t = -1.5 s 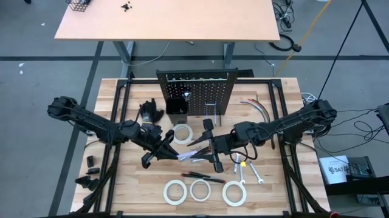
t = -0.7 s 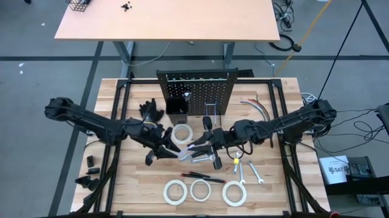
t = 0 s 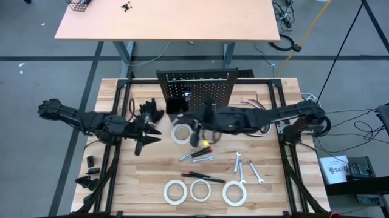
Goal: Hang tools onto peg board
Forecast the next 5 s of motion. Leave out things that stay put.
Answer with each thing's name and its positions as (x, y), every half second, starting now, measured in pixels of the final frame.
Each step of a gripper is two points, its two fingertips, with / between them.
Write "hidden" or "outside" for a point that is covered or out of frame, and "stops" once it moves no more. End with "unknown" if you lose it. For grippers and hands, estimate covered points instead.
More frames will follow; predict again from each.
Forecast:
robot's left gripper: (162, 134)/(161, 140) (160, 136)/(160, 142) (159, 140)/(158, 146) (159, 141)/(158, 147) (160, 138)/(160, 143) (165, 140)/(165, 145) (176, 150)/(176, 156) (184, 160)/(183, 166) (186, 158)/(185, 163) (185, 153)/(185, 158) (181, 152)/(182, 156)
robot's right gripper: (177, 116)/(177, 115) (173, 101)/(173, 100) (182, 103)/(183, 102) (182, 110)/(186, 105) (186, 108)/(190, 102) (196, 136)/(197, 128) (201, 160)/(201, 152) (211, 163)/(212, 156) (217, 160)/(219, 154) (216, 158)/(217, 153) (215, 154)/(217, 149)

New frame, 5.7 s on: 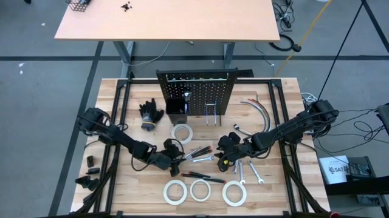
robot's left gripper: (185, 155)/(186, 160) (184, 153)/(186, 158) (184, 154)/(186, 158) (182, 154)/(183, 158) (180, 153)/(182, 157) (180, 155)/(181, 156) (180, 154)/(181, 155) (179, 163)/(179, 163) (177, 157)/(177, 158) (180, 160)/(180, 161) (181, 159)/(181, 160)
robot's right gripper: (214, 155)/(217, 150) (214, 155)/(217, 150) (214, 155)/(217, 149) (214, 155)/(217, 149) (213, 151)/(216, 146) (213, 151)/(216, 146) (213, 151)/(216, 147) (201, 163)/(201, 157) (194, 156)/(195, 149) (188, 167)/(189, 161) (188, 167)/(188, 162)

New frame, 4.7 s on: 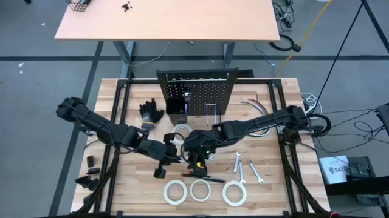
gray utility knife: (188, 157) (188, 157) (188, 156) (186, 154) (175, 150) (165, 144) (164, 141) (166, 140) (167, 138) stops
robot's left gripper: (180, 160)/(180, 161) (182, 158)/(181, 159) (179, 155)/(178, 161) (166, 141)/(166, 147) (162, 142)/(159, 148) (167, 141)/(165, 148) (163, 136)/(161, 143) (165, 131)/(163, 138) (165, 136)/(164, 137) (174, 138)/(174, 139) (177, 137)/(177, 138)
robot's right gripper: (187, 168)/(187, 162) (188, 165)/(189, 163) (194, 162)/(194, 161) (196, 153)/(197, 152) (178, 154)/(178, 153) (165, 145)/(165, 144) (167, 143)/(167, 142) (168, 141)/(169, 140) (169, 141)/(170, 137) (169, 145)/(171, 137) (171, 142)/(171, 140)

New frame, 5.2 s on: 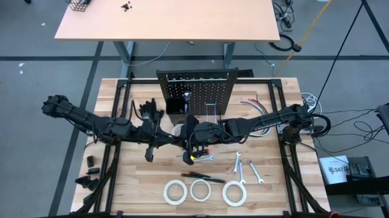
gray utility knife: (170, 138) (177, 137) (173, 111) (174, 110) (175, 108) (177, 107) (181, 107) stops
robot's left gripper: (177, 139)/(177, 140) (173, 131)/(173, 138) (160, 123)/(160, 129) (162, 125)/(161, 131) (162, 125)/(161, 131) (162, 125)/(161, 131) (162, 125)/(161, 132) (168, 139)/(167, 145) (177, 150)/(176, 156) (182, 160)/(181, 166) (187, 165)/(186, 171)
robot's right gripper: (171, 142)/(171, 141) (171, 140)/(171, 139) (171, 106)/(172, 106) (169, 99)/(170, 98) (169, 100)/(170, 100) (169, 103)/(173, 98) (167, 104)/(172, 98) (180, 150)/(181, 142) (205, 169)/(206, 161) (213, 175)/(214, 168) (219, 183)/(219, 176)

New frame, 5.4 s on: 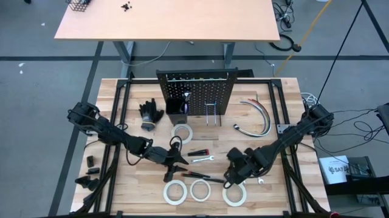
robot's left gripper: (188, 165)/(187, 171) (190, 161)/(189, 167) (190, 156)/(191, 162) (189, 154)/(190, 159) (189, 153)/(190, 158) (189, 153)/(190, 159) (189, 154)/(190, 160) (189, 155)/(189, 160) (189, 152)/(190, 157) stops
robot's right gripper: (230, 169)/(234, 165) (235, 167)/(240, 164) (234, 168)/(239, 165) (232, 165)/(237, 163) (232, 167)/(238, 165) (232, 167)/(238, 165) (234, 166)/(237, 165) (232, 165)/(237, 163) (226, 164)/(230, 161) (208, 161)/(212, 157) (207, 157)/(211, 154)

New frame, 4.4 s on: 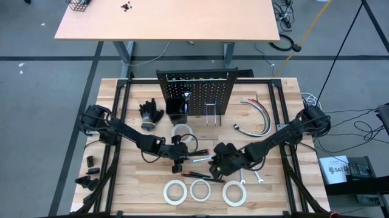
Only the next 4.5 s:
robot's right gripper: (208, 162)/(212, 158) (207, 158)/(211, 154) (205, 158)/(207, 153) (203, 158)/(204, 152) (201, 156)/(202, 151) (200, 160)/(200, 155) (199, 158)/(199, 152) (201, 156)/(201, 150) (202, 157)/(202, 152) (204, 158)/(204, 156)

